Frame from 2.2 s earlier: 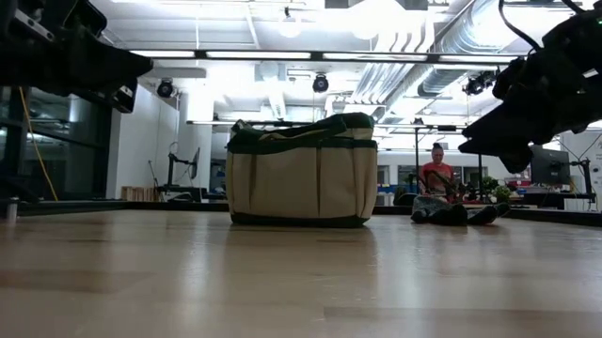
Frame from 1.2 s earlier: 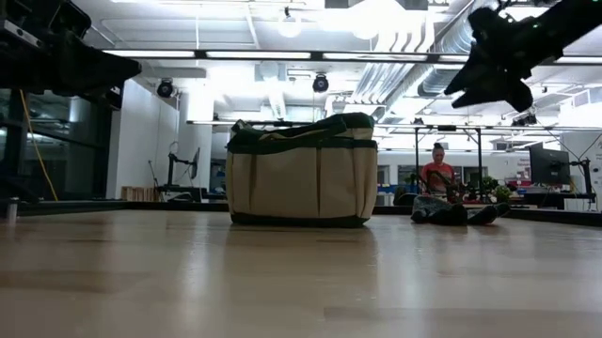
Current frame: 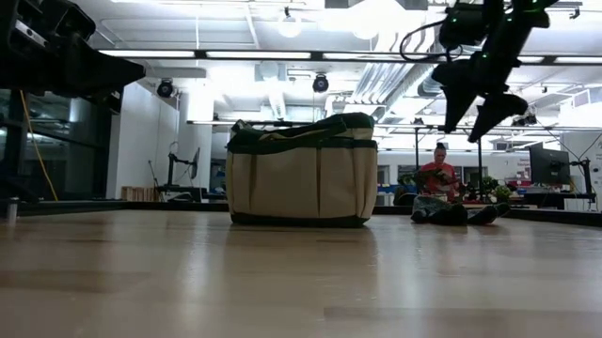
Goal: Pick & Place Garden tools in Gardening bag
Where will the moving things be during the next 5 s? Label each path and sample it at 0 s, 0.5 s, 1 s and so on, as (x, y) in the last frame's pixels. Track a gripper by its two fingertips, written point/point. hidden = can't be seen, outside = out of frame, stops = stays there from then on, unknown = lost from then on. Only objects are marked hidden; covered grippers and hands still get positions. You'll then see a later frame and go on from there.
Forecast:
dark work gloves with red cuffs: (457, 211) (457, 211) (457, 211) (457, 211) (457, 211) (458, 211) (458, 211) (460, 206) (450, 180) (425, 129) (390, 70)
robot's right gripper: (446, 133)/(469, 142) (450, 155)/(466, 159) (435, 177)/(437, 175) (438, 192)/(433, 184) (441, 224)/(433, 213) (444, 233)/(439, 226) (446, 231)/(447, 230) (449, 226)/(449, 226) (443, 174)/(443, 174) (430, 113)/(430, 113) (395, 61)/(395, 61)

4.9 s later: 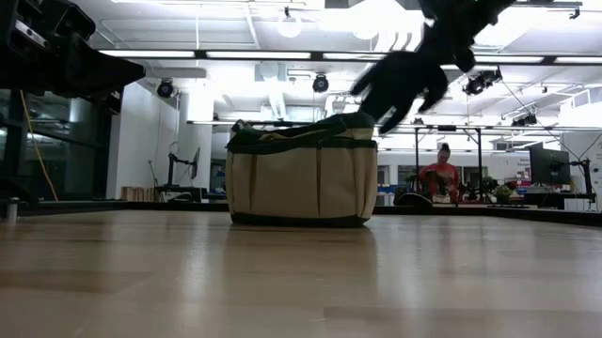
dark work gloves with red cuffs: (402, 85) (357, 50) (316, 66) (298, 96) (296, 111) (293, 127) (294, 139) (299, 141) (300, 137) (301, 134) (302, 129)
robot's right gripper: (406, 77)/(406, 77) (368, 18)/(368, 18) (320, 48)/(320, 48) (308, 87)/(308, 87) (312, 105)/(312, 105) (304, 132)/(304, 132) (310, 157)/(310, 157) (311, 157)/(312, 157) (308, 140)/(312, 144) (301, 132)/(315, 150) (311, 106)/(323, 125)

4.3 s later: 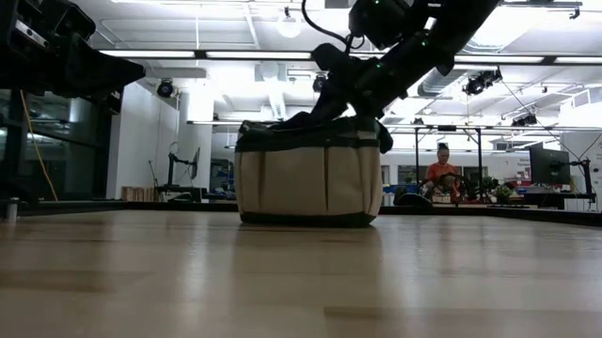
dark work gloves with red cuffs: (301, 136) (302, 131) (303, 126) (304, 121) (306, 121) (306, 121) (306, 121) (306, 124) (305, 136) stops
robot's right gripper: (302, 133)/(315, 148) (306, 122)/(318, 140) (315, 99)/(326, 119) (315, 97)/(325, 118) (327, 85)/(337, 108) (333, 61)/(342, 82) (332, 56)/(332, 56) (325, 76)/(325, 76) (316, 136)/(316, 136) (314, 169)/(314, 169) (314, 133)/(314, 133)

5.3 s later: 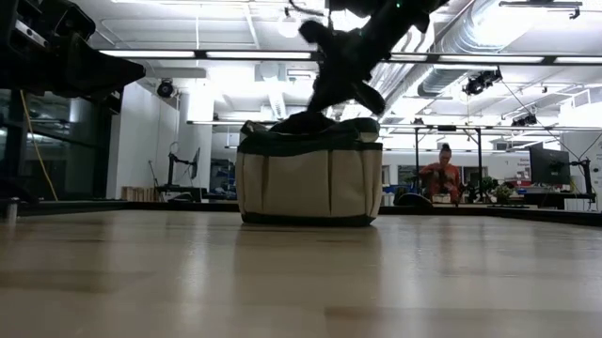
dark work gloves with red cuffs: (306, 134) (307, 133) (307, 132) (307, 134) (308, 141) (308, 149) (308, 143) (309, 136) (311, 129) stops
robot's right gripper: (310, 115)/(310, 115) (300, 96)/(300, 96) (300, 102)/(300, 102) (296, 115)/(296, 115) (302, 126)/(302, 126) (299, 164)/(299, 164) (294, 143)/(294, 143) (295, 112)/(295, 112) (299, 101)/(299, 101) (322, 106)/(322, 106) (329, 117)/(329, 118)

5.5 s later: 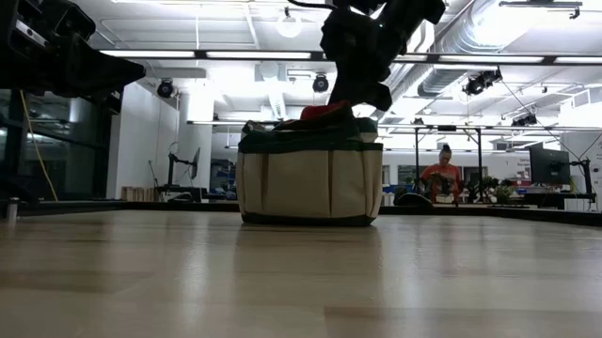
dark work gloves with red cuffs: (314, 130) (314, 133) (312, 141) (310, 145) (307, 153) (309, 148) (310, 139) (312, 132) stops
robot's right gripper: (325, 112)/(325, 113) (327, 120)/(328, 121) (321, 142)/(321, 143) (302, 153)/(303, 153) (306, 176)/(306, 176) (305, 155)/(306, 155) (303, 123)/(303, 123) (304, 98)/(304, 98) (327, 104)/(327, 104) (329, 116)/(324, 110) (326, 134)/(323, 124)

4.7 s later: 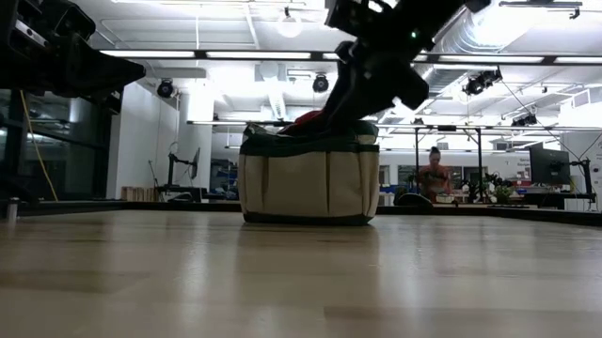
dark work gloves with red cuffs: (313, 133) (313, 136) (314, 135) (317, 134) (322, 120) (329, 124) (331, 127) hidden hidden hidden hidden
beige and green gardening bag: (309, 175) (309, 175) (309, 174) (312, 173) (317, 160) (325, 161) (327, 163) stops
robot's right gripper: (327, 125)/(321, 115) (326, 145)/(323, 136) (324, 146)/(323, 139) (322, 135)/(322, 135) (318, 89)/(318, 89) (345, 100)/(345, 101) (345, 101)/(345, 102) (327, 75)/(323, 83) (338, 59)/(338, 64) (374, 84)/(374, 84) (347, 114)/(347, 114)

